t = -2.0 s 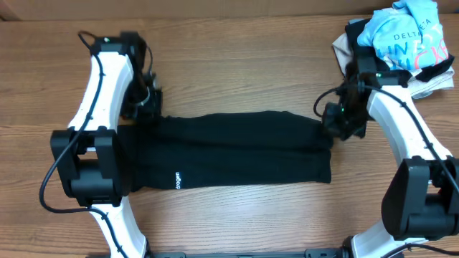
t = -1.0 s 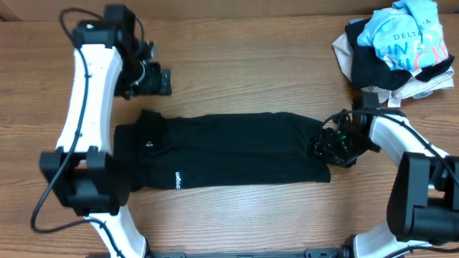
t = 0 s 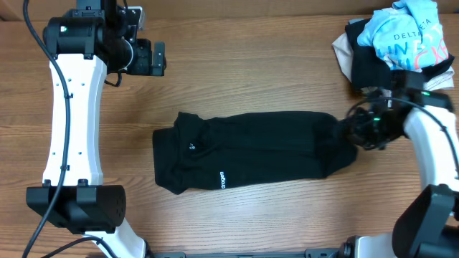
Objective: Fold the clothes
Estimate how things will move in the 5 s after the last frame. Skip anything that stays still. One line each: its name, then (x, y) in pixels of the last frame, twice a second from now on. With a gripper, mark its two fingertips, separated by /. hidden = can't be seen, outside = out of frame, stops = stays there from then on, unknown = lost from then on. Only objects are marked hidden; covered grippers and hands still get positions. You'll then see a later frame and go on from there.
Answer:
black shirt with white logo: (250, 150) (239, 150) (231, 150) stops
robot's left gripper: (127, 65)/(165, 64) (126, 65)/(165, 64) (126, 65)/(165, 64) (127, 65)/(165, 64) (129, 57)/(167, 57) (129, 54)/(167, 54) (131, 64)/(168, 64) (96, 95)/(138, 89) (118, 123)/(153, 117) (149, 146)/(172, 141) (156, 154)/(178, 153)
robot's right gripper: (340, 137)/(340, 137) (273, 141)/(276, 141) (256, 142)/(276, 144) (287, 120)/(323, 124) (296, 117)/(332, 122) (296, 117)/(332, 122) (296, 117)/(333, 122) (290, 110)/(325, 115) (317, 98)/(352, 110) (323, 97)/(359, 108) (324, 98)/(359, 108)

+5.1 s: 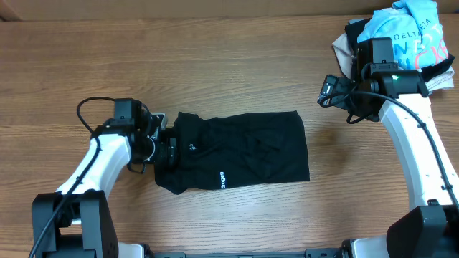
black shirt with white logo: (231, 150) (231, 150) (231, 146) (240, 142) (258, 145) (261, 144) (260, 145) (259, 145) (258, 145) (257, 144) (269, 122)
robot's left gripper: (157, 155)/(179, 155) (148, 159)/(172, 160) (162, 156)/(162, 156) (201, 111)/(201, 111) (271, 122)/(271, 123) (297, 129)/(300, 131) (292, 100)/(321, 123) (208, 56)/(245, 65) (199, 68)/(236, 77) (201, 73)/(237, 82) (201, 73)/(236, 81)
robot's right gripper: (324, 98)/(359, 108) (326, 100)/(362, 111) (321, 101)/(355, 113) (313, 114)/(346, 126) (351, 106)/(382, 127) (374, 104)/(403, 128) (369, 101)/(397, 124) (294, 125)/(324, 134) (281, 139)/(308, 148) (287, 148)/(288, 148) (289, 118)/(290, 119)

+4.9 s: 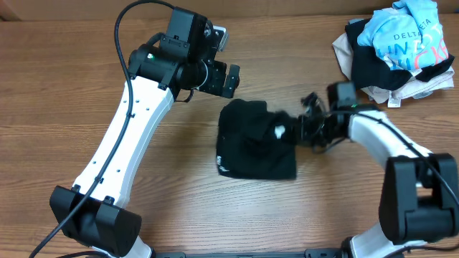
black shirt with white logo: (256, 141) (320, 43) (393, 9) (384, 0) (393, 16) (402, 27) (405, 27) (405, 28) (407, 32) stops
robot's left gripper: (202, 74)/(237, 82) (197, 72)/(233, 80) (196, 72)/(232, 80) (193, 68)/(229, 76) stops
robot's right gripper: (285, 137)/(285, 137) (326, 30)/(326, 30) outside outside outside (430, 42)/(438, 65) (448, 12)/outside outside (390, 41)/(420, 54) (398, 40)/(428, 55) outside

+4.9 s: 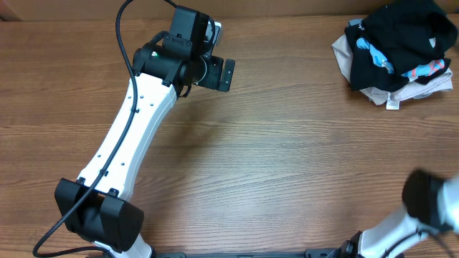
robot's left gripper: (193, 66)/(229, 74) (193, 66)/(229, 74) (193, 66)/(229, 74) (192, 66)/(229, 74) (192, 66)/(229, 74) (192, 66)/(229, 74) (192, 66)/(228, 74) (190, 65)/(227, 73) (113, 45)/(161, 47) (124, 141)/(164, 146) (132, 151)/(170, 156)
robot's right gripper: outside outside outside outside (343, 102)/(387, 96) (331, 141)/(369, 137) (325, 147)/(360, 145) stops

